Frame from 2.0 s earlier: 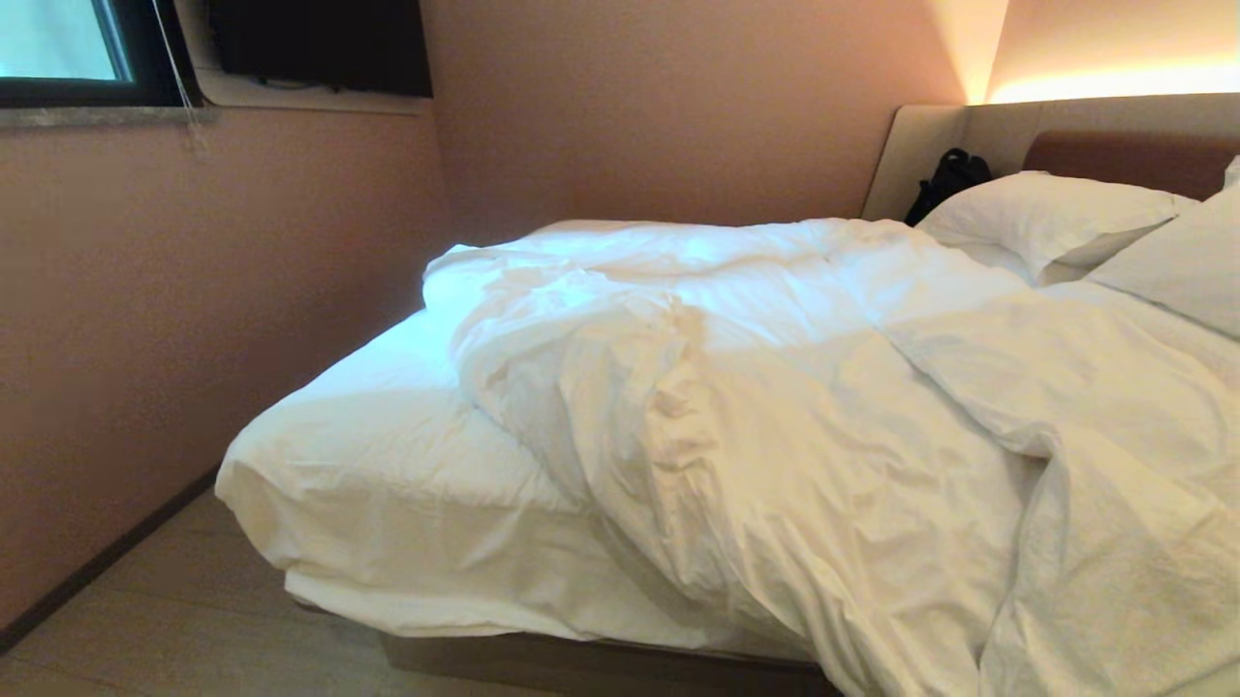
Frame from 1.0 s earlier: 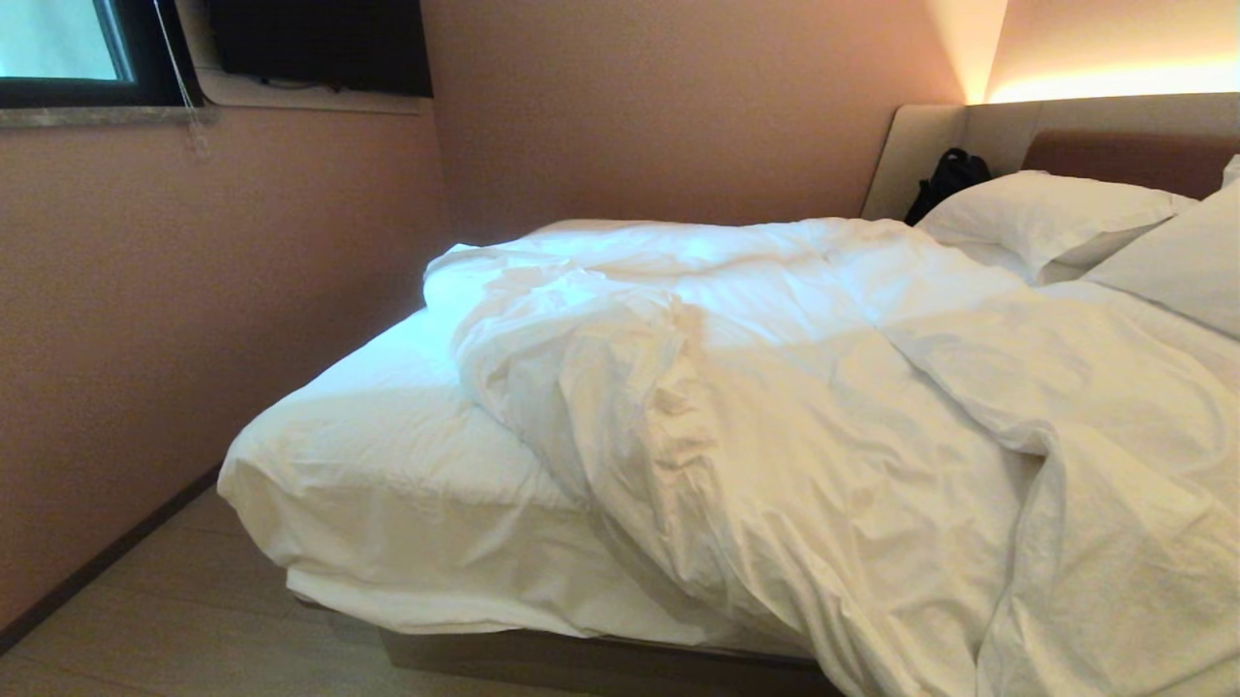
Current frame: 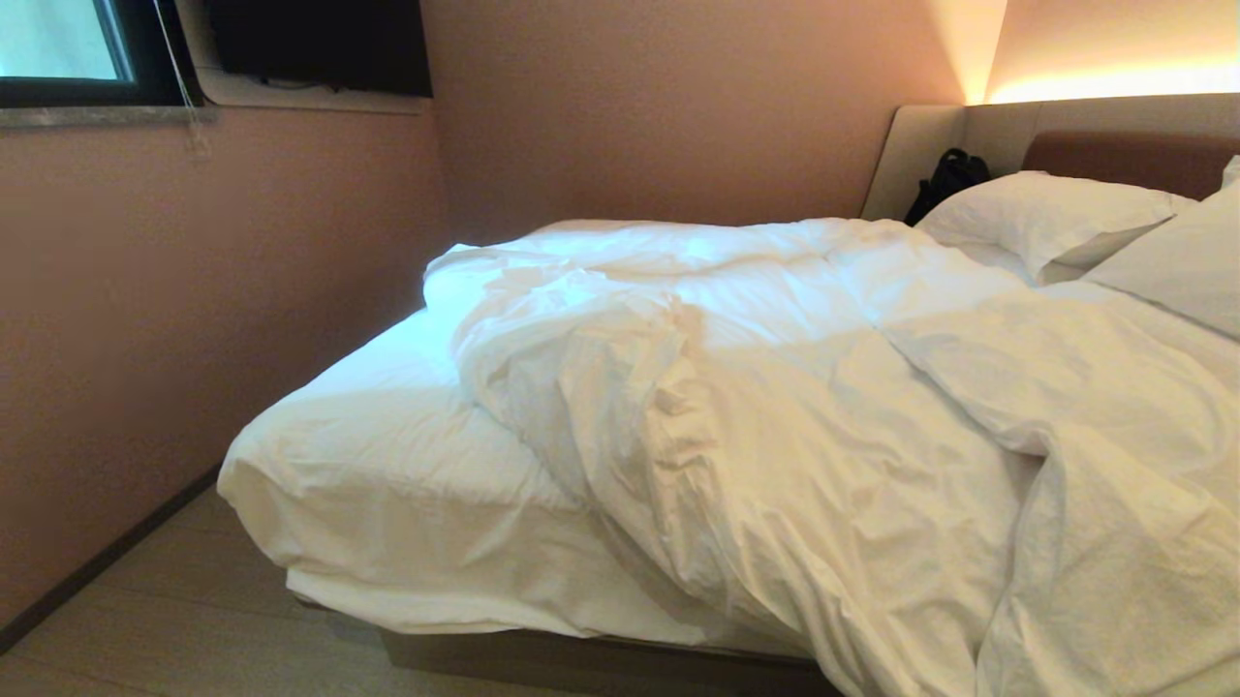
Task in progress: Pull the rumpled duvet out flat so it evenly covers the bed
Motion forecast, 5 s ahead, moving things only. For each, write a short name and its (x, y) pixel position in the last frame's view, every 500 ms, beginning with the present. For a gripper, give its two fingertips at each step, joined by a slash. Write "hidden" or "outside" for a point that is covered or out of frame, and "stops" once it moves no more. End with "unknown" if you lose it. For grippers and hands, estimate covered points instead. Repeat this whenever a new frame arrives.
robot's right gripper: outside outside outside outside outside outside outside outside outside outside (1217, 595)/outside

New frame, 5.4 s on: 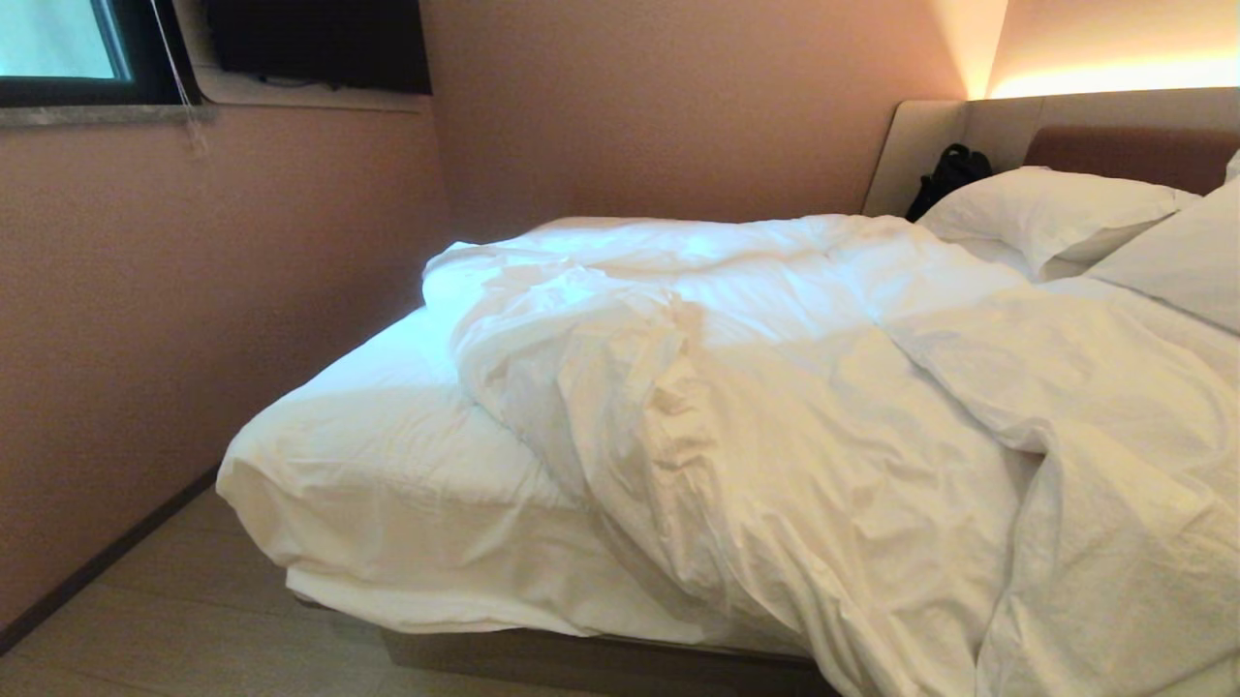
robot's right gripper: (1205, 587)/outside (1207, 586)/outside outside outside outside outside outside (1235, 496)/(1235, 496) outside (1192, 646)/(1192, 646) outside

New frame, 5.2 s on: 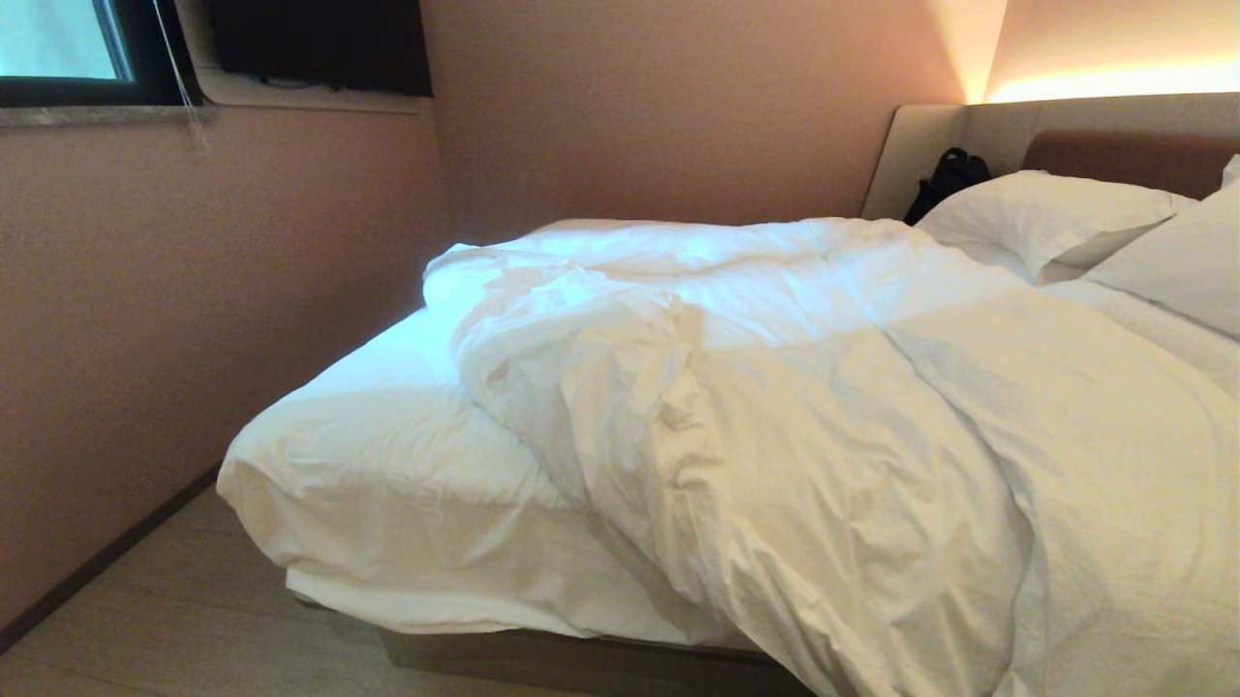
white duvet: (876, 416) (876, 416) (876, 416) (876, 416) (876, 416) (876, 416) (884, 416) (916, 410) (946, 404) stops

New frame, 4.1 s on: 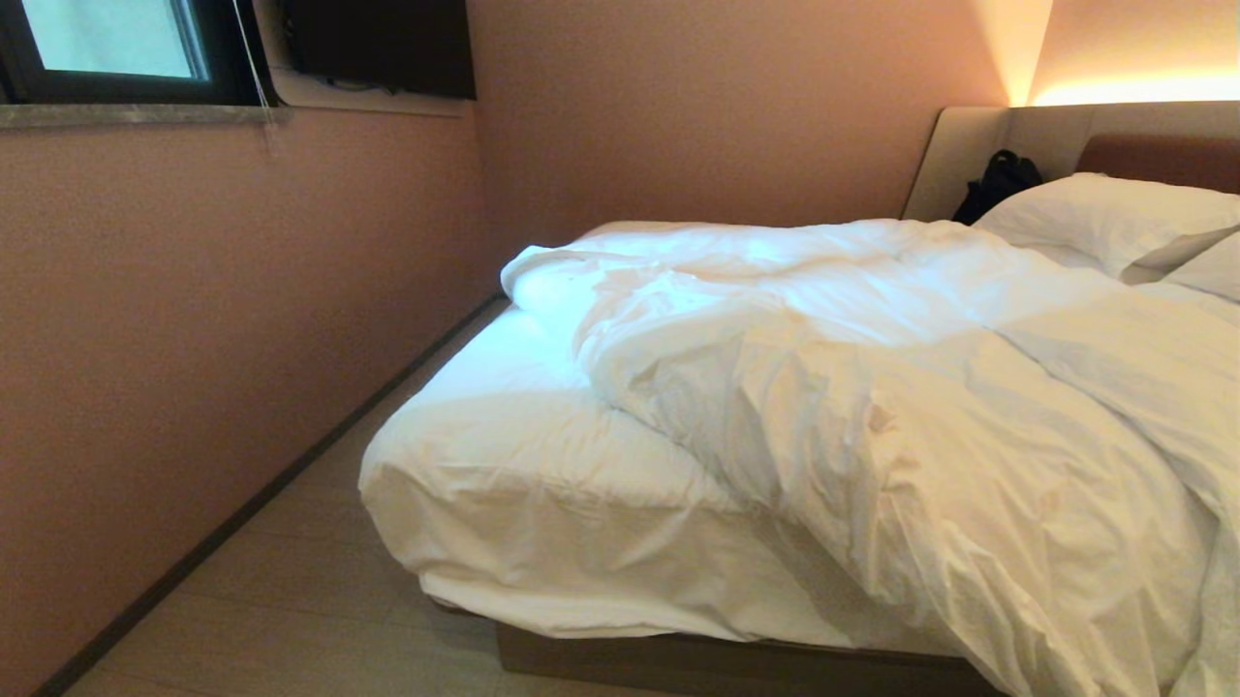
robot's right gripper: outside outside outside outside outside outside (1114, 553)/(1114, 553) (968, 380)/(969, 380) (928, 336)/(928, 336) (909, 365)/(935, 386) (898, 370)/(941, 408)

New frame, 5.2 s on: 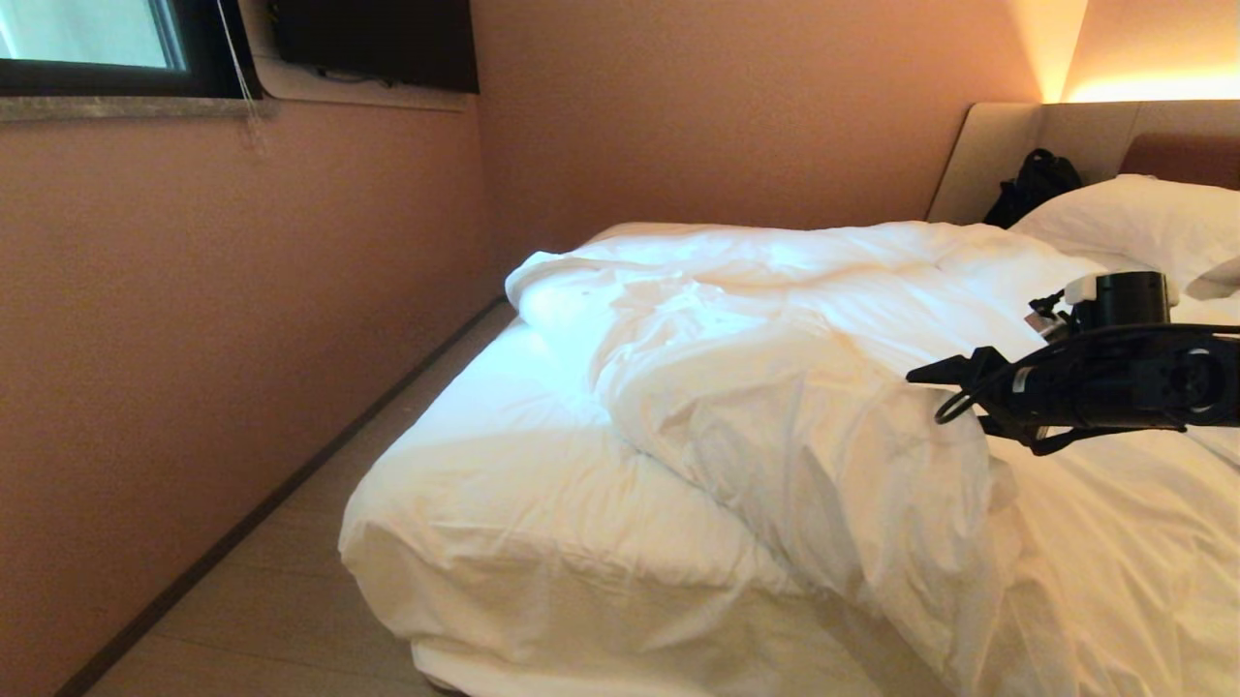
white duvet: (949, 412) (949, 412) (949, 412) (949, 412) (948, 412) (943, 415) (927, 426) (914, 435) (904, 442) stops
robot's right gripper: (896, 371)/(942, 412) (851, 368)/(898, 412) (811, 367)/(858, 411) (820, 377)/(845, 402) (824, 381)/(825, 383) (764, 364)/(766, 365) (687, 478)/(688, 479) (659, 642)/(661, 642) outside outside/(682, 691) (709, 555)/(780, 558)

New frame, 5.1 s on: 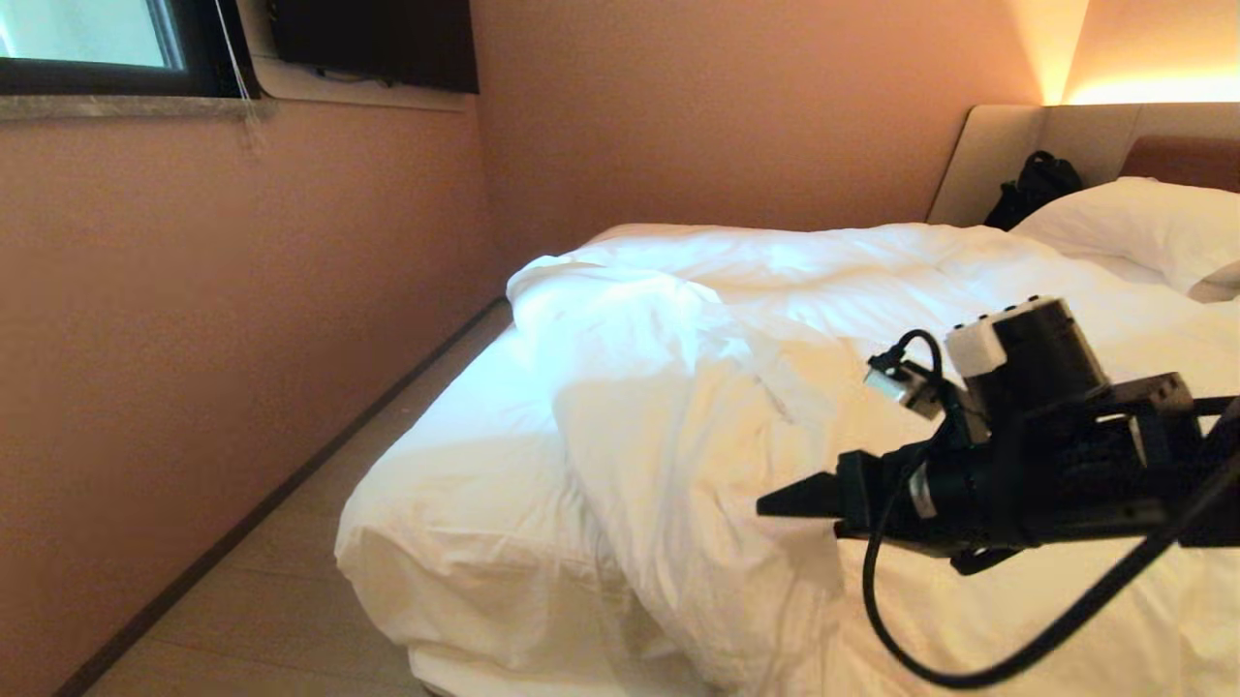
robot's right gripper: (749, 501)/(819, 519) (805, 384)/(869, 430) (824, 356)/(856, 382) (830, 355)/(830, 355) (844, 382)/(844, 382) (842, 387)/(868, 409) (828, 382)/(867, 422) (808, 367)/(843, 419) (788, 375)/(824, 429) (760, 380)/(798, 434) (752, 386)/(782, 428)

